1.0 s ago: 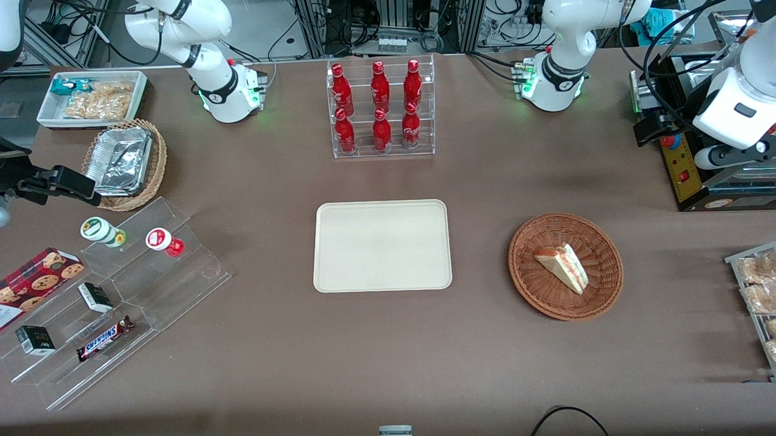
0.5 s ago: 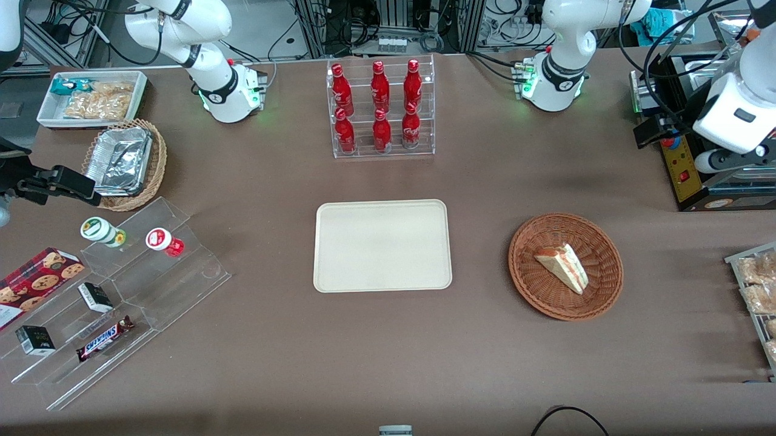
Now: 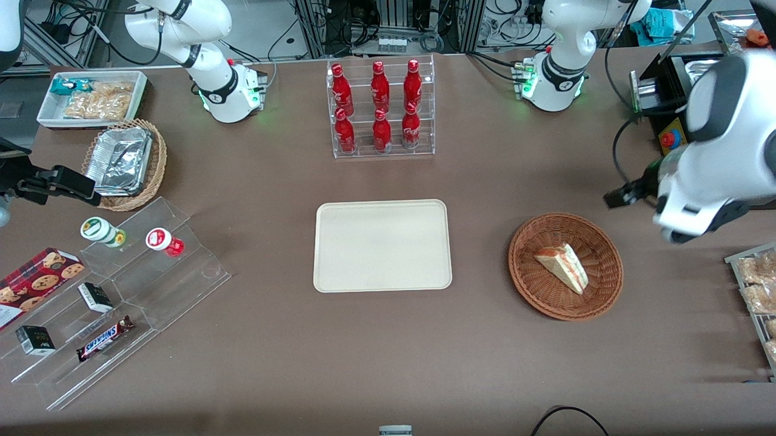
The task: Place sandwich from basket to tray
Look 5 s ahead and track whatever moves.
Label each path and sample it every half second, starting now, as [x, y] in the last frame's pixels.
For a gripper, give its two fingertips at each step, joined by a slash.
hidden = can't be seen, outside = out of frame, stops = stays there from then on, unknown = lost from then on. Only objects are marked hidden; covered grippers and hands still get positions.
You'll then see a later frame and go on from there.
triangular sandwich: [564, 266] [564, 266] [564, 267] [561, 269] [555, 271] hidden [393, 247] [386, 243] stops
gripper: [610, 198]/[649, 178] [566, 259]/[592, 235] [553, 273]/[576, 249] [550, 271]/[565, 253] [531, 262]/[539, 256] [425, 237]/[434, 234] [382, 229]/[390, 228] [376, 229]/[396, 229] [435, 230]/[473, 225] [555, 208]/[598, 201] [623, 150]/[672, 136]

